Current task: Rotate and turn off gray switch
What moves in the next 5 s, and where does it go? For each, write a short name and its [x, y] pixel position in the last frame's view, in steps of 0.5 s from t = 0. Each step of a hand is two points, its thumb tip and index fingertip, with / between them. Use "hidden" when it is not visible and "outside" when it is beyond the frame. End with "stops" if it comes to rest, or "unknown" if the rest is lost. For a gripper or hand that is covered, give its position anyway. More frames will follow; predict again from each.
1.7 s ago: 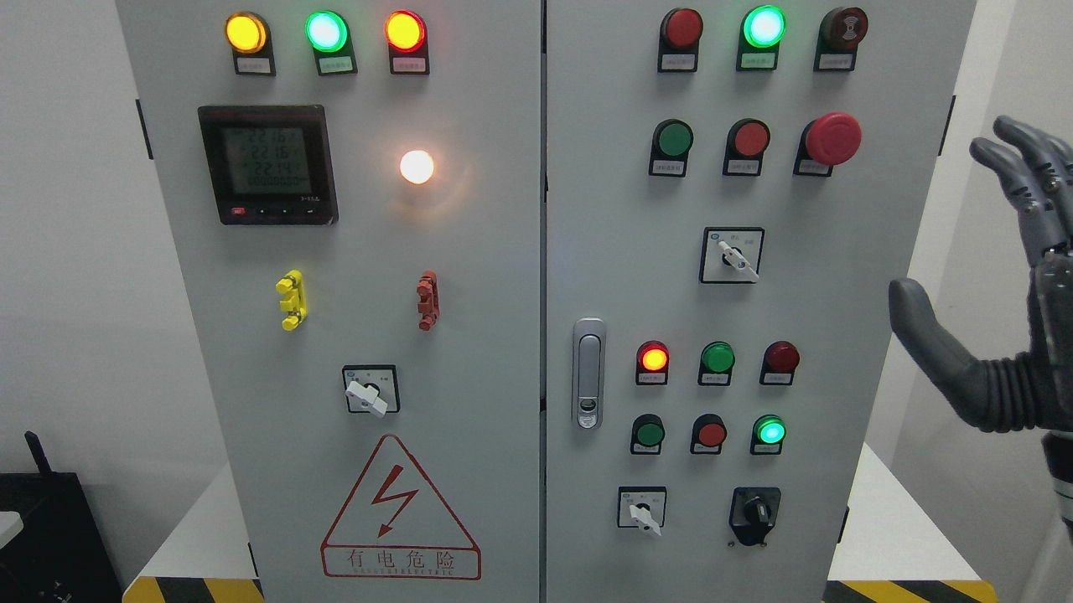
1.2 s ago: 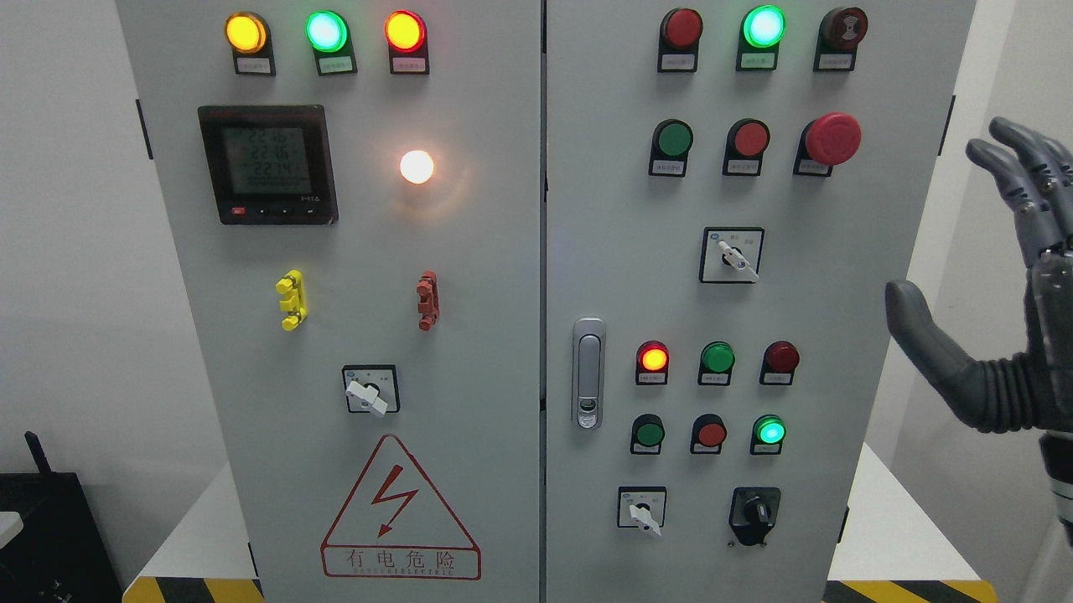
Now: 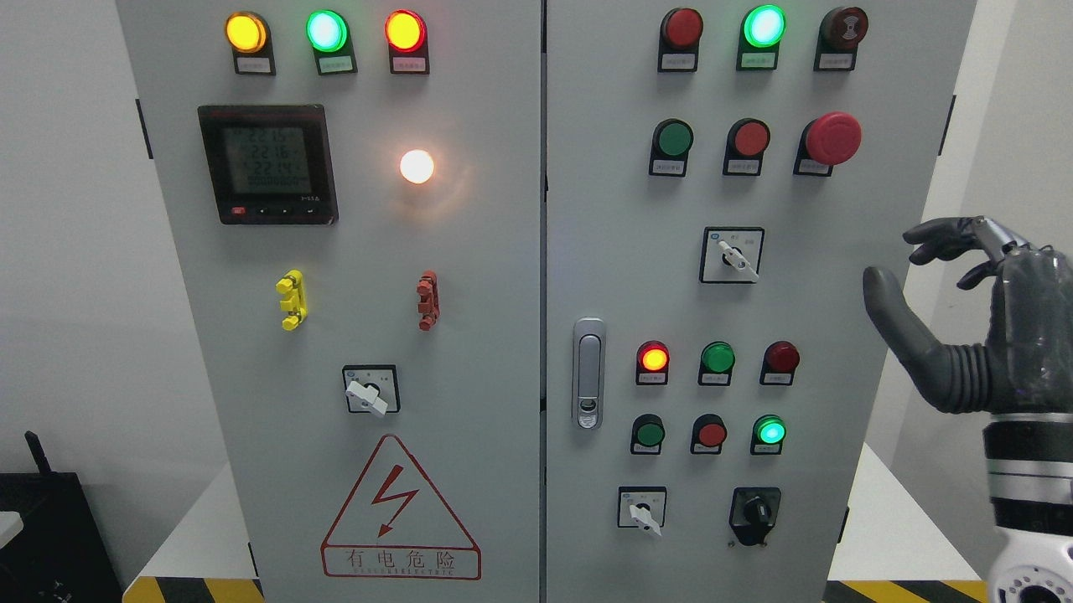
gray robot hand: [875, 271]/[907, 236] [836, 267]/[871, 245] [797, 263]/[835, 254] [767, 263]/[807, 259] [743, 266]/[786, 262] [721, 271]/[767, 265] [716, 273]/[763, 265] [716, 269]/[760, 266] stops

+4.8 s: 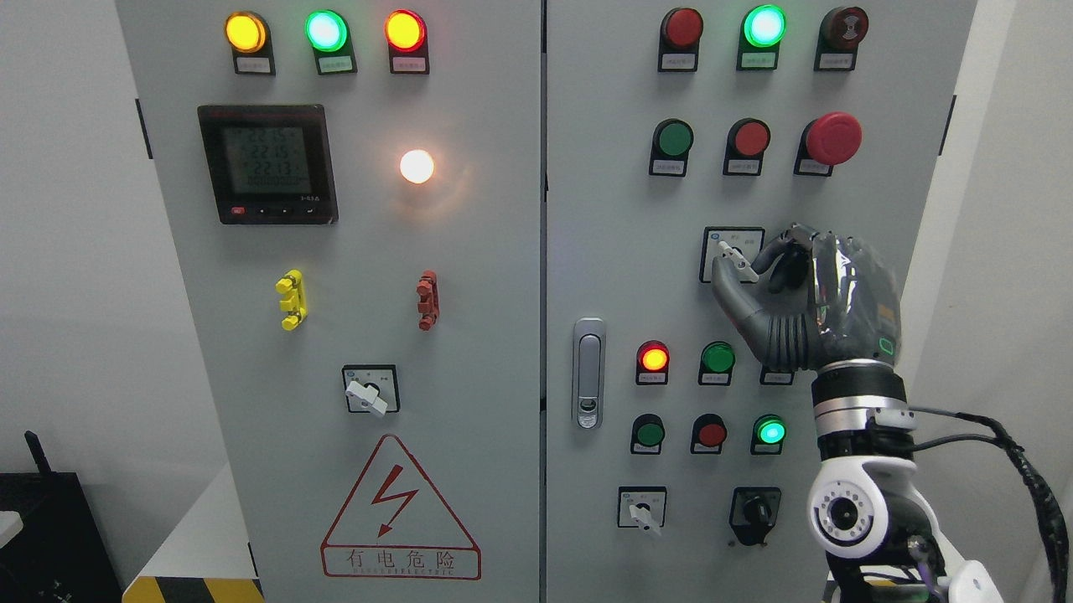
gray robot hand: [719, 263]/[753, 266] [718, 261]/[751, 268] [708, 258]/[744, 270] [704, 256]/[739, 271] [703, 253]/[737, 273] [702, 249]/[735, 275] [701, 246]/[733, 276] [702, 245]/[733, 278] [700, 245]/[733, 282] [703, 244]/[734, 281] [715, 243]/[741, 276]

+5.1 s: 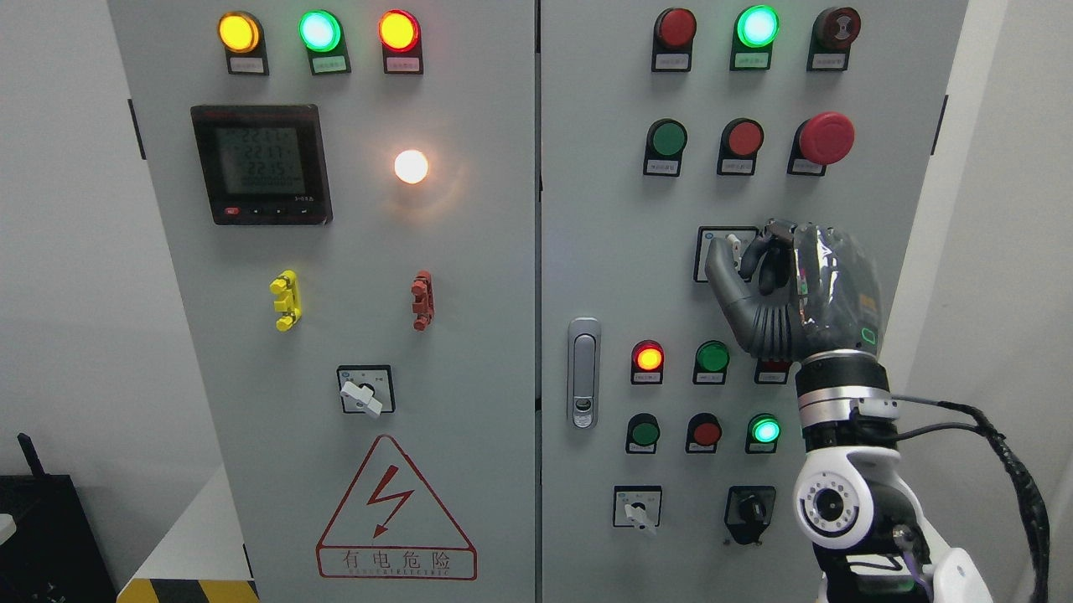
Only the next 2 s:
gray robot hand: [718, 243]/[743, 275] [729, 240]/[754, 268] [736, 240]/[754, 248] [738, 308]/[785, 245] [739, 378]/[816, 241]

